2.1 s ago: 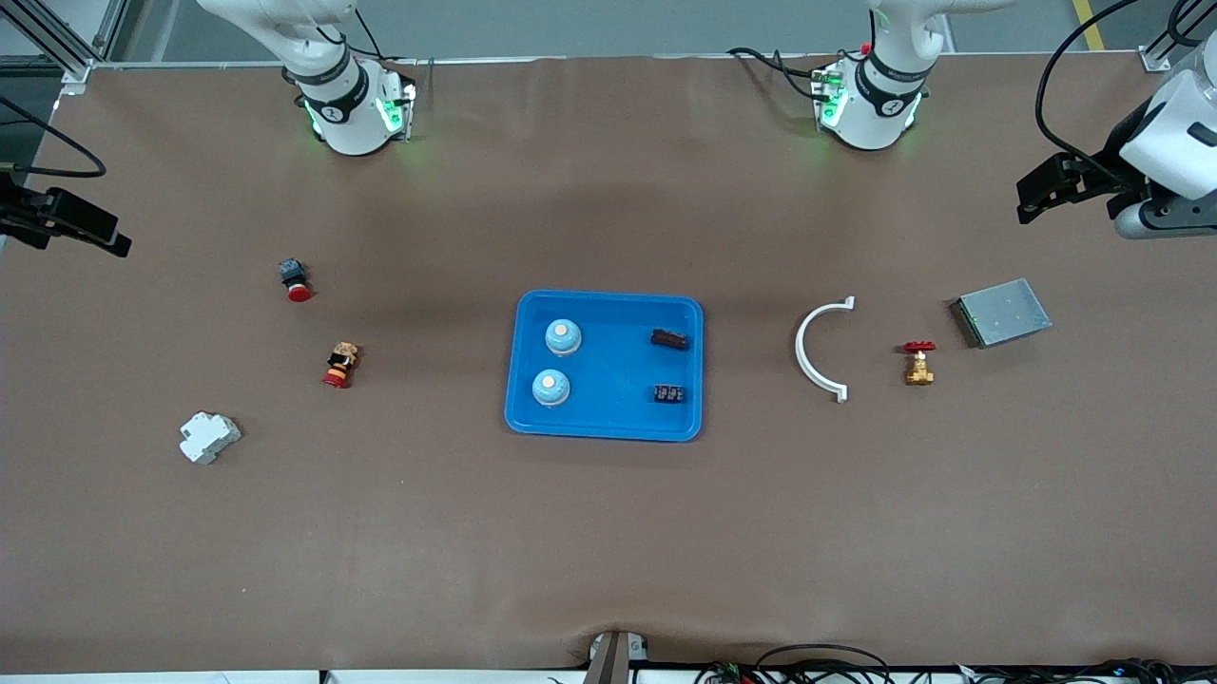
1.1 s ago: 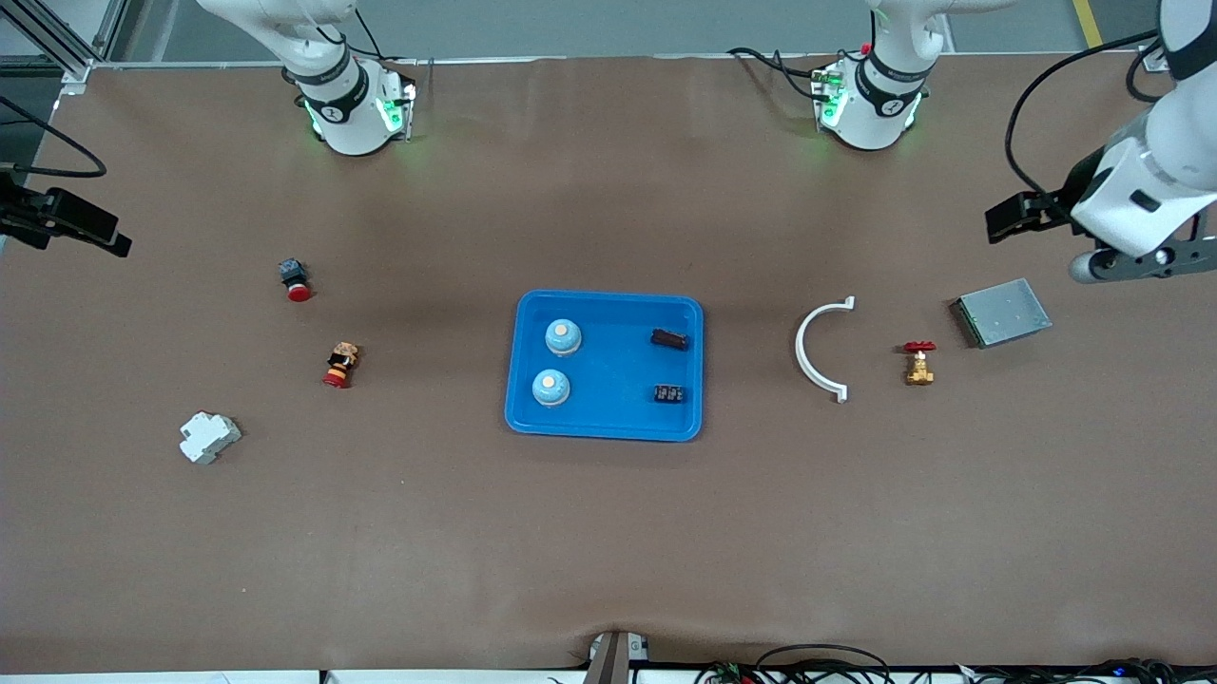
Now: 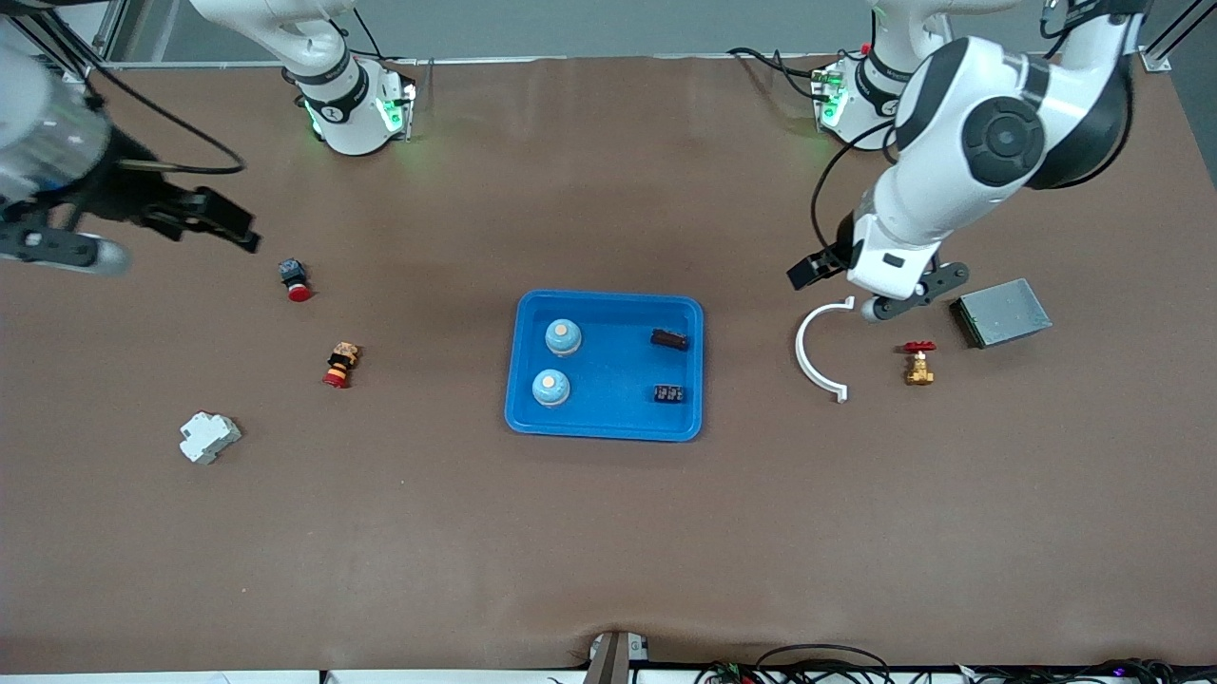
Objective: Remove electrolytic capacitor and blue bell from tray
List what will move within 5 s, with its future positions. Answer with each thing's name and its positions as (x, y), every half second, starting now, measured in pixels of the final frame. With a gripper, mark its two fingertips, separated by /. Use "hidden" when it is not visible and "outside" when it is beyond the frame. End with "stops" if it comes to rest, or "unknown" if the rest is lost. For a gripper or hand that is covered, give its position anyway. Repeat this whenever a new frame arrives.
light blue bell: (563, 336) (563, 336) (563, 336) (563, 336) (563, 336) (563, 336) hidden hidden hidden hidden (477, 340)
black electrolytic capacitor: (669, 340) (669, 340) (669, 340) (669, 340) (669, 340) (669, 340) (669, 340) (711, 351) (754, 355) (797, 353) (840, 352)
robot's left gripper: (800, 283)/(853, 259) (732, 306)/(771, 271) (682, 324)/(709, 284) (665, 341)/(682, 301) (661, 354)/(672, 317) (664, 357)/(671, 327) (666, 352)/(669, 338) (689, 362)/(692, 347) (791, 358)/(794, 341) (854, 360)/(856, 344) (848, 359)/(850, 344)
robot's right gripper: (182, 235)/(251, 245) (371, 278)/(436, 288) (446, 334)/(505, 342) (491, 354)/(544, 359) (515, 352)/(566, 355) (526, 341)/(576, 343) (540, 330)/(588, 330) (542, 330)/(590, 331) (542, 336)/(588, 337) (549, 338)/(582, 339) (499, 336)/(536, 338)

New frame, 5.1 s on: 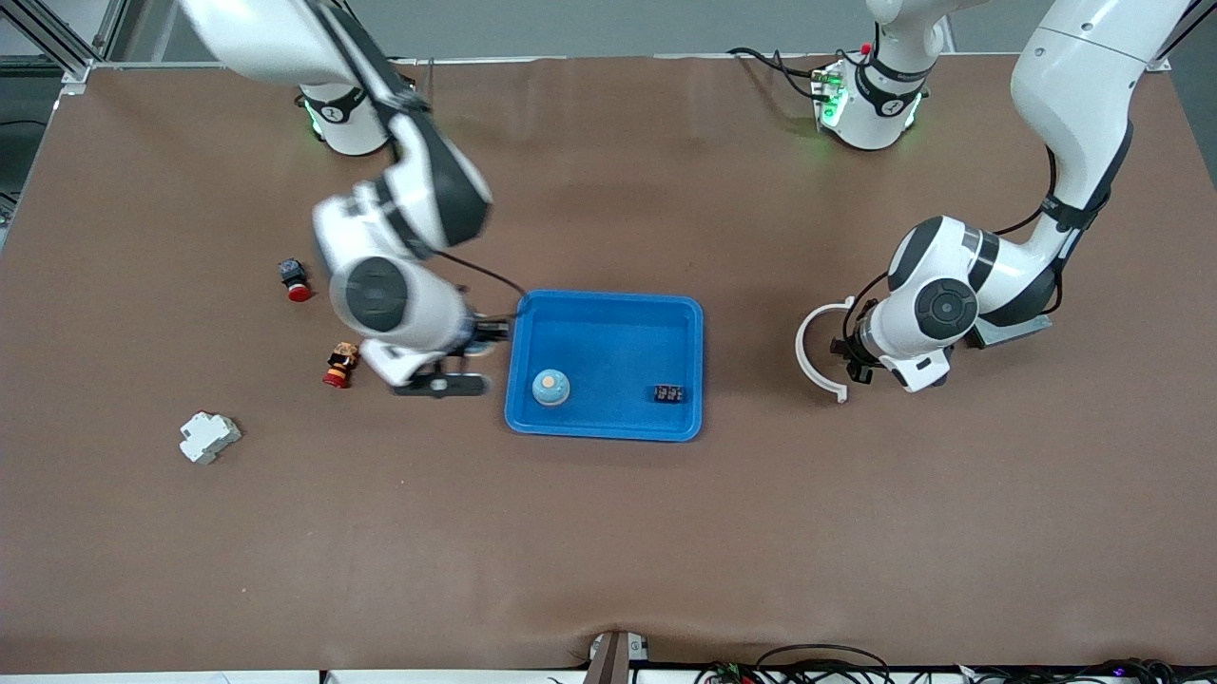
light blue bell: (477, 340) (311, 363) (249, 400) (259, 422) (276, 420) stops
black capacitor with grey stripe: (667, 393) (667, 393) (667, 393) (667, 393) (667, 393) (667, 393) (667, 393) (667, 393) (668, 393) (681, 392) (752, 387)
robot's left gripper: (849, 358)/(852, 342) (852, 360)/(854, 345) (851, 371)/(857, 332) (853, 380)/(859, 328) (789, 380)/(798, 327) (719, 390)/(726, 337) (677, 401)/(681, 350) (665, 401)/(669, 357) (663, 400)/(666, 372) (672, 397)/(674, 380) (745, 385)/(748, 366)
robot's right gripper: (461, 335)/(499, 335) (272, 363)/(313, 351) (228, 411)/(266, 396) (245, 433)/(278, 418) (263, 426)/(294, 412) (266, 426)/(297, 412) (256, 428)/(298, 410) (249, 408)/(300, 401) (319, 393)/(371, 401) (439, 394)/(492, 410) (486, 403)/(535, 417)

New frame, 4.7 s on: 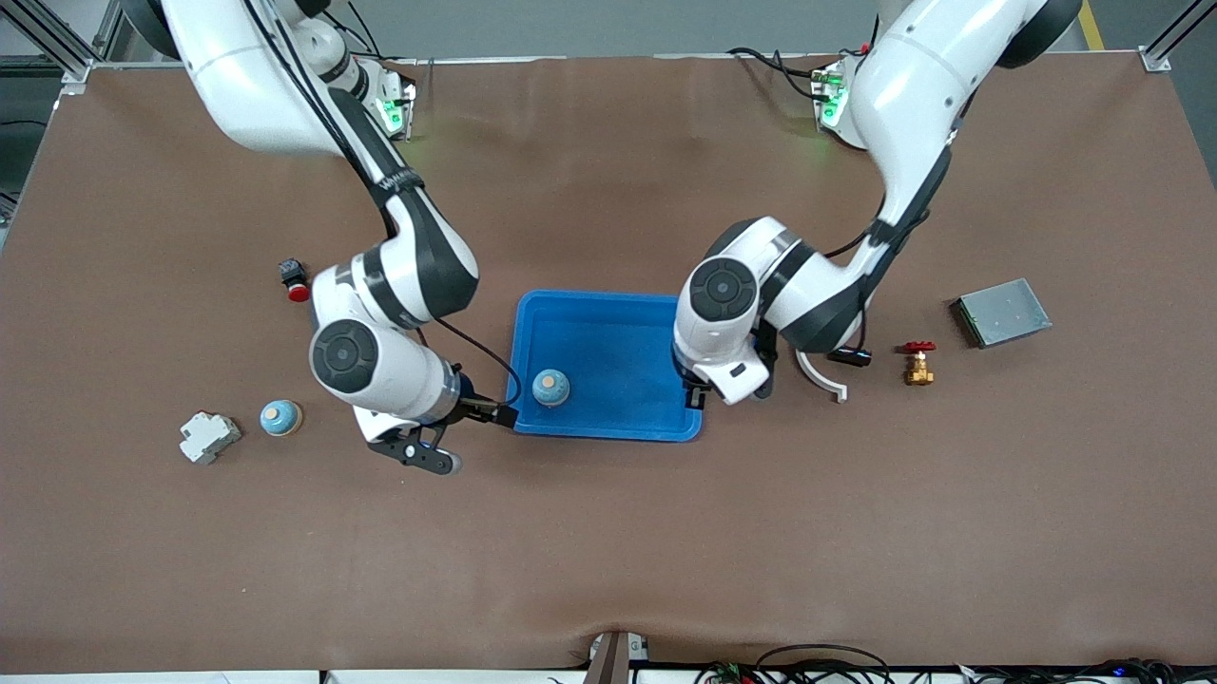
light blue bell: (550, 388) (550, 388) (550, 388) (550, 388) (550, 388) (550, 388) hidden hidden hidden (428, 353) (372, 351)
black capacitor with grey stripe: (696, 389) (789, 386) (888, 378) (941, 375) (973, 373) (980, 379) (974, 391) stops
robot's left gripper: (694, 391)/(696, 372) (782, 382)/(786, 362) (880, 371)/(886, 352) (937, 370)/(945, 353) (968, 372)/(977, 357) (974, 384)/(984, 370) (973, 393)/(987, 374) (970, 406)/(999, 367) (962, 415)/(993, 375) (947, 413)/(985, 374) (960, 368)/(1016, 334)
robot's right gripper: (458, 403)/(509, 419) (498, 398)/(547, 410) (518, 396)/(567, 405) (522, 396)/(570, 404) (533, 395)/(581, 402) (532, 397)/(580, 403) (530, 392)/(578, 396) (533, 391)/(576, 394) (536, 391)/(571, 394) (478, 373)/(518, 371) (344, 357)/(387, 349)

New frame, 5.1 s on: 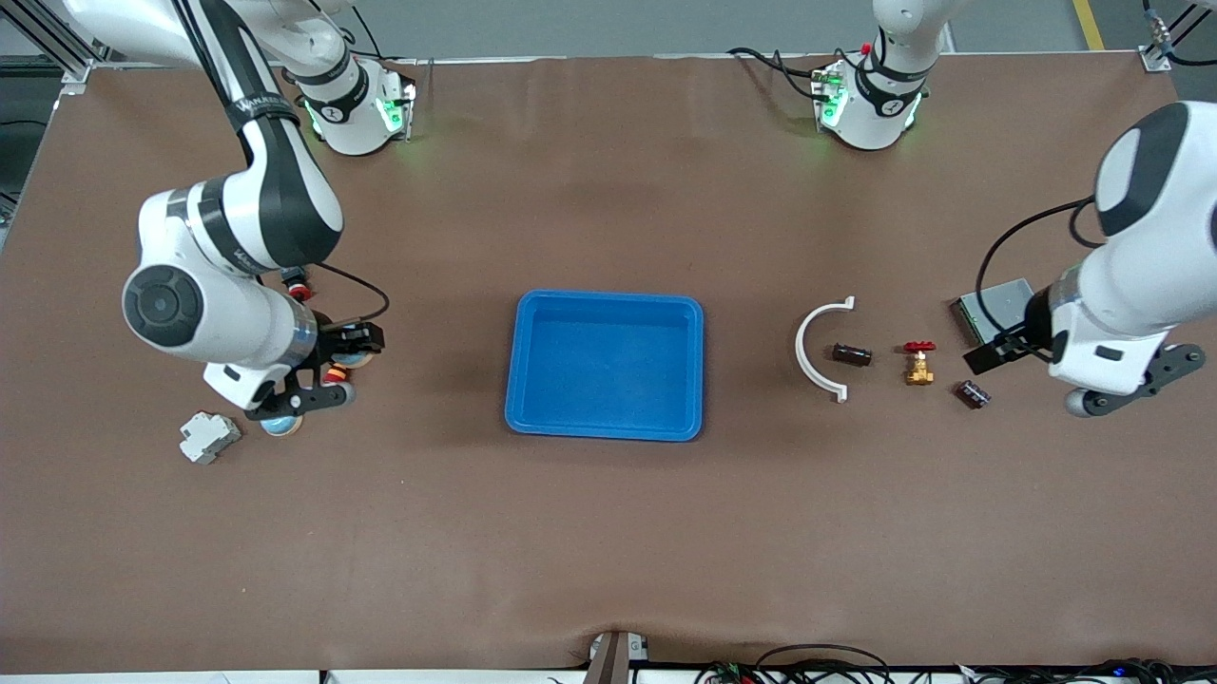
light blue bell: (350, 350) (360, 338) (368, 369) (375, 396) stops
robot's left gripper: (977, 362)/(1037, 331) (1001, 361)/(1066, 332) (969, 333)/(1035, 307) (982, 291)/(1050, 264) (995, 267)/(1069, 247) (1014, 272)/(1092, 260) (996, 264)/(1071, 254) (992, 253)/(1067, 244) (999, 245)/(1077, 242) stops
robot's right gripper: (334, 355)/(376, 346) (343, 343)/(381, 335) (350, 376)/(386, 370) (360, 407)/(395, 401) (364, 410)/(398, 404) (351, 404)/(399, 397) (310, 353)/(363, 345) (229, 274)/(291, 267) (159, 230)/(226, 227) (116, 251)/(184, 252) (71, 242)/(143, 245)

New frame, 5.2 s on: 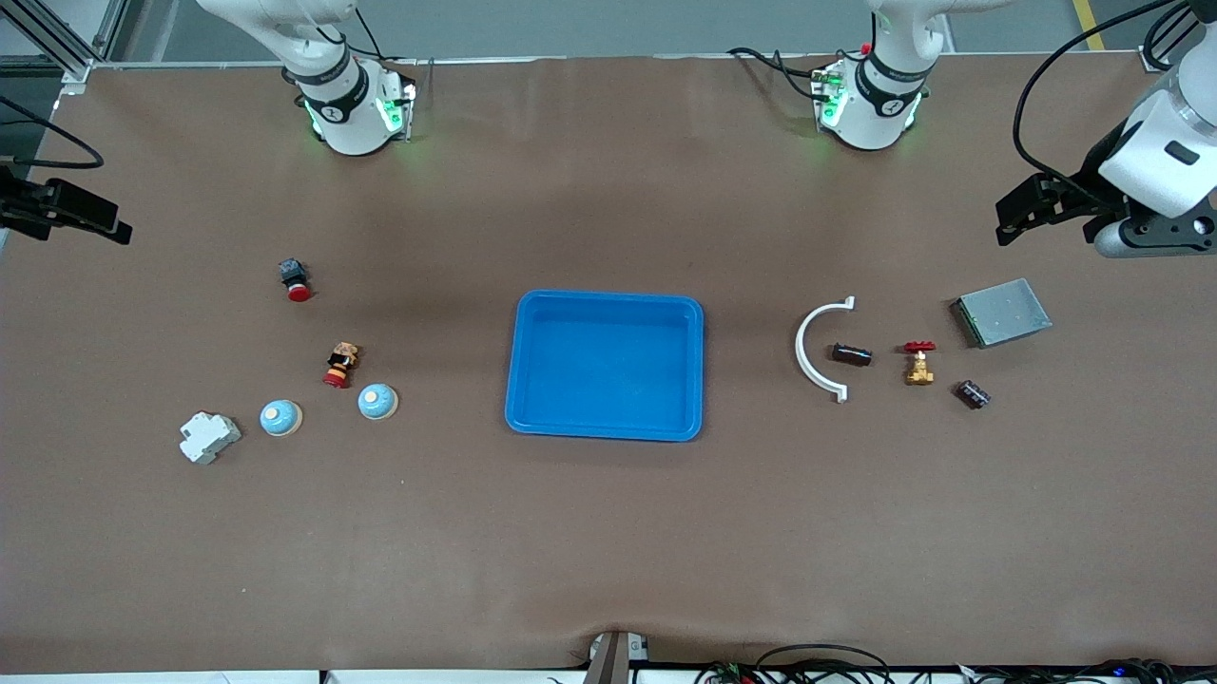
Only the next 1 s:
robot's right gripper: (55, 234)/(129, 237) (66, 266)/(138, 270) (63, 270)/(136, 273)

